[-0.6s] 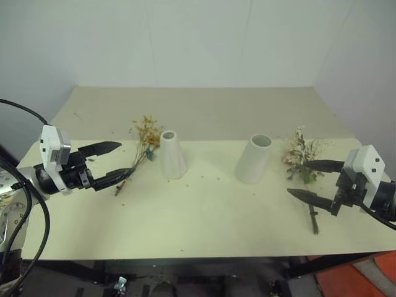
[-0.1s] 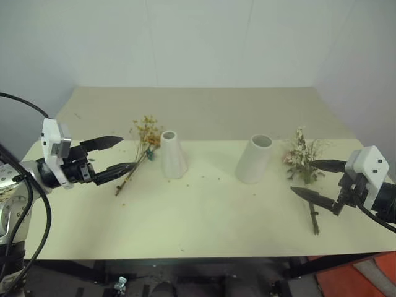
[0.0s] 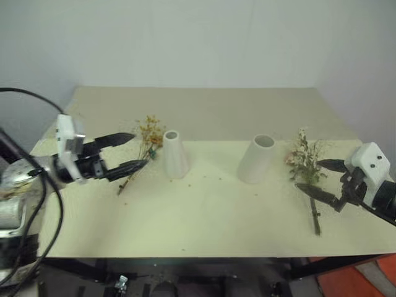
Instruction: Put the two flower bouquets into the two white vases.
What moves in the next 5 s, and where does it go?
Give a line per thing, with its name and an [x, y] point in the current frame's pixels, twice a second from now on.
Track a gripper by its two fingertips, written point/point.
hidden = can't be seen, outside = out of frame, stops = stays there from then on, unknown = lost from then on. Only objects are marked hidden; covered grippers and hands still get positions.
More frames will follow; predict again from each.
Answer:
pink and white flower bouquet: [305, 167] [305, 167] [305, 167] [305, 159] [306, 149] [310, 98] [306, 81] [302, 65] [292, 73] [274, 93] [271, 93]
left gripper: [136, 135]/[148, 161] [182, 139]/[190, 167] [227, 142]/[231, 173] [226, 143]/[230, 174] [224, 144]/[229, 175] [222, 144]/[227, 175] [219, 144]/[224, 174] [216, 144]/[222, 173] [212, 139]/[219, 169] [205, 132]/[214, 162] [148, 134]/[162, 147]
right gripper: [316, 163]/[295, 184] [314, 160]/[297, 185] [311, 157]/[299, 186] [309, 156]/[301, 177] [308, 157]/[305, 168] [303, 120]/[299, 131] [290, 116]/[286, 123] [276, 112]/[272, 115] [279, 119]/[267, 126] [290, 132]/[264, 146] [261, 141]/[244, 166]

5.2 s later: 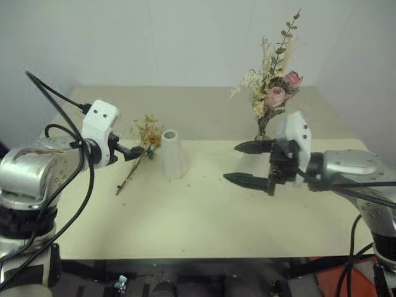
yellow flower bouquet: [142, 148] [142, 148] [140, 144] [138, 139] [133, 108] [139, 64] [146, 45] [149, 52] [153, 63] [160, 77] [162, 90]
left gripper: [135, 146]/[146, 149] [119, 150]/[136, 159] [125, 148]/[137, 154] [131, 145]/[138, 149] [135, 119]/[139, 122] [148, 85]/[152, 88] [159, 73]/[163, 75] [163, 83]/[167, 85] [166, 96]/[170, 98] [170, 108]/[174, 112] [161, 112]/[168, 123]
right gripper: [234, 148]/[223, 176] [224, 147]/[212, 171] [226, 147]/[213, 171] [227, 148]/[213, 171] [230, 148]/[215, 170] [237, 147]/[220, 169] [243, 147]/[225, 167] [244, 149]/[226, 169] [245, 152]/[227, 171] stops

